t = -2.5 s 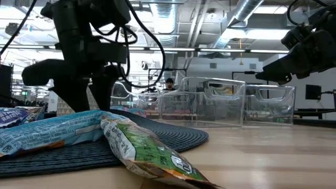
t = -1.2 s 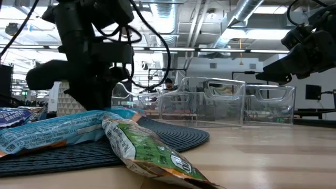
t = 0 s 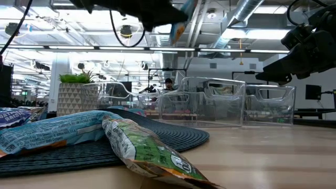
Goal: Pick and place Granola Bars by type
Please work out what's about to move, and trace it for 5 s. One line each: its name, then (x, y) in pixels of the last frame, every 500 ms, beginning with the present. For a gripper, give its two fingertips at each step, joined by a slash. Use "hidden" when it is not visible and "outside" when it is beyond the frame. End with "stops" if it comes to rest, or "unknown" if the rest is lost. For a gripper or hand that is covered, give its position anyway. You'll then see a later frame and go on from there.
light blue granola bar: (183, 19) (192, 48) (197, 76) (200, 103) (202, 119) stops
robot's left gripper: (187, 20)/(188, 19) (194, 46)/(195, 46) (199, 84)/(200, 85) (195, 90)/(196, 92) (199, 83)/(201, 86) (198, 54)/(196, 55) (144, 50)/(127, 48) (83, 41)/(42, 34) (81, 73)/(48, 72) (86, 116)/(61, 120) (88, 130)/(62, 136)

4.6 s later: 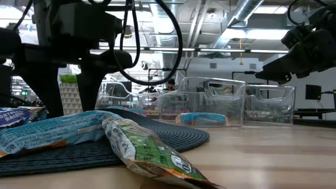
green granola bar: hidden hidden hidden (123, 62) (159, 17) (173, 22) (180, 50) (189, 67) (193, 83) (201, 108) (205, 120)
light blue granola bar: (56, 132) (60, 132) (72, 133) (79, 133) stops
green granola bar: (151, 153) (157, 154) (171, 156) (180, 157) stops
dark round woven placemat: (85, 141) (88, 141) (92, 142) stops
blue and purple oatmeal raisin bar: (10, 118) (13, 118) (17, 120) (20, 122) stops
robot's left gripper: (86, 119)/(61, 124) (88, 130)/(63, 136) (88, 130)/(79, 133) (137, 64)/(132, 64) outside (182, 9)/(183, 8) (185, 46)/(185, 46) (194, 64)/(194, 65) (196, 81)/(196, 82) (198, 77)/(198, 81) (203, 51)/(203, 55)

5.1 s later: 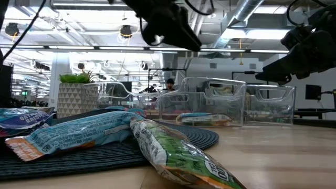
light blue granola bar: (79, 133) (79, 133) (79, 133) (79, 133) (79, 132) (84, 131) (95, 129) (146, 110) (207, 61) (223, 51) (211, 77)
green granola bar: (180, 157) (180, 157) (180, 157) (180, 157) (180, 157) (180, 157) (178, 160) (180, 164) stops
robot's left gripper: (201, 46)/(199, 50) (148, 51)/(132, 51) (113, 47)/(110, 28) (100, 100)/(107, 85) (97, 114)/(105, 107) (99, 138)/(105, 135) (106, 139)/(111, 136) (163, 110)/(165, 106) (234, 54)/(236, 52) (217, 48)/(218, 47) (187, 86)/(188, 86)

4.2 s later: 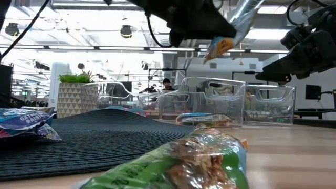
light blue granola bar: (231, 36) (218, 61) (206, 87) (193, 112) (195, 115) stops
blue and purple oatmeal raisin bar: (20, 122) (20, 122) (20, 122) (20, 122) (20, 122) (20, 122) (20, 122) (20, 122) (20, 122) (18, 123) (14, 126)
robot's left gripper: (233, 37)/(235, 36) (206, 65)/(207, 65) (187, 88)/(187, 88) (186, 88)/(189, 88) (204, 70)/(204, 72) (180, 72)/(163, 78) (108, 89)/(76, 91) outside outside outside outside

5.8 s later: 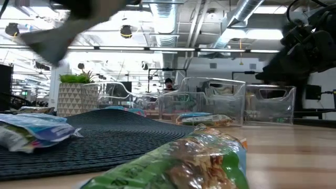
white granola bar: (79, 22) (156, 22) (172, 43) (179, 55) (185, 67) (192, 79) (201, 96) (211, 112) stops
robot's left gripper: (111, 17)/(97, 15) (175, 19)/(173, 19) (184, 40)/(184, 41) (176, 51)/(177, 52) (191, 62)/(192, 63) (201, 80)/(201, 81) (199, 84)/(201, 87) (209, 63)/(210, 67) (222, 31)/(228, 23) (184, 26)/(199, 0) (184, 96)/(213, 80)

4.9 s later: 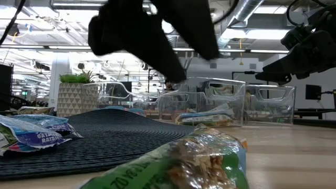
green granola bar: (181, 165) (181, 165) (187, 167) (202, 155) (257, 87) (268, 33) (222, 52) (204, 78) (203, 99) (204, 112) (204, 112)
robot's left gripper: (182, 79)/(208, 60) (193, 118)/(233, 100) (194, 161)/(244, 150) (208, 178)/(252, 174) (279, 174)/(304, 173) (277, 25)/(285, 20) (221, 50)/(223, 50) (202, 74)/(203, 76) (201, 75)/(204, 79) (166, 46)/(158, 46) (97, 45)/(78, 40)

